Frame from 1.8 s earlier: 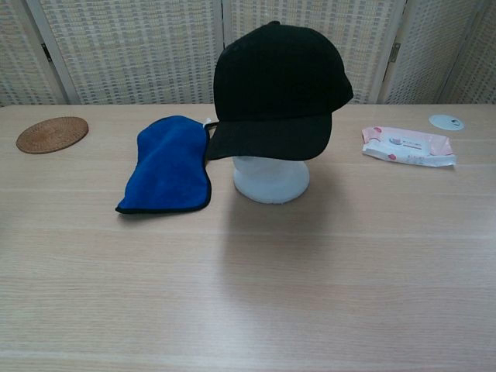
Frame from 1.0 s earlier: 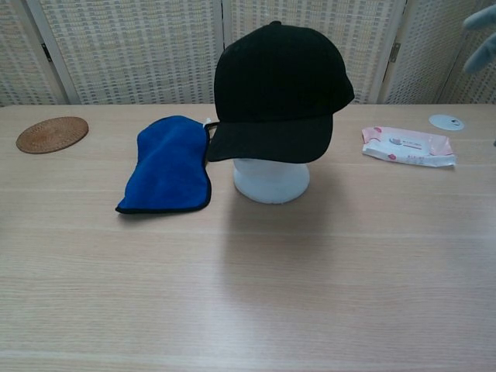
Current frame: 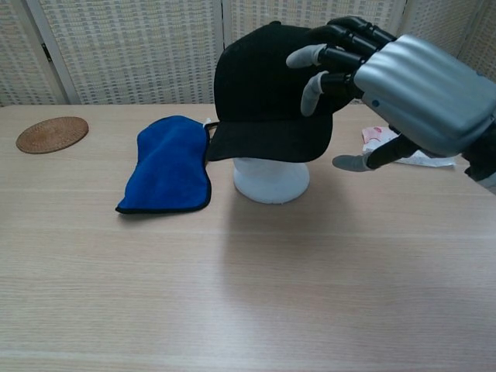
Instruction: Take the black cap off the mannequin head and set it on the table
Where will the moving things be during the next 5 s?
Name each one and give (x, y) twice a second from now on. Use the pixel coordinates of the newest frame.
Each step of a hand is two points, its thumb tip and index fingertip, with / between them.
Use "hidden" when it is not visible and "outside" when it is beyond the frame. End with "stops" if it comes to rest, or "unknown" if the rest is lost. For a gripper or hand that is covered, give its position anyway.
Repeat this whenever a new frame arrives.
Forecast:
black baseball cap: (278, 95) (278, 95) (268, 93) (269, 86) (276, 71) (281, 46) (300, 20) (340, 4) (394, 21) (410, 65) (389, 110)
five-fingered robot hand: (335, 162)/(306, 113) (305, 167)/(276, 120) (291, 153)/(295, 140) (286, 140)/(302, 132) (288, 110)/(308, 105) (296, 75)/(317, 68) (313, 26)/(332, 20) outside (450, 23)/(477, 12) (440, 68)/(466, 59) (418, 126)/(443, 119)

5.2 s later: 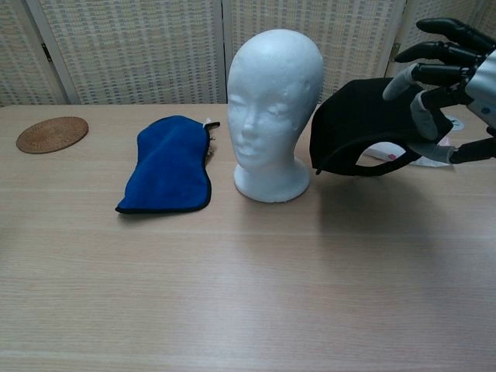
black baseball cap: (378, 126) (391, 135) (403, 147) (408, 160) (410, 169) (408, 172) (411, 174) (410, 161) (391, 158) (394, 182) (394, 182)
five-fingered robot hand: (408, 144)/(432, 138) (417, 164)/(437, 157) (439, 184)/(405, 117) (450, 205)/(415, 109) (444, 224)/(408, 122) (433, 231)/(399, 128) (448, 236)/(416, 138) (441, 222)/(422, 132) (418, 207)/(394, 119) (446, 200)/(421, 102) (494, 155)/(484, 53)

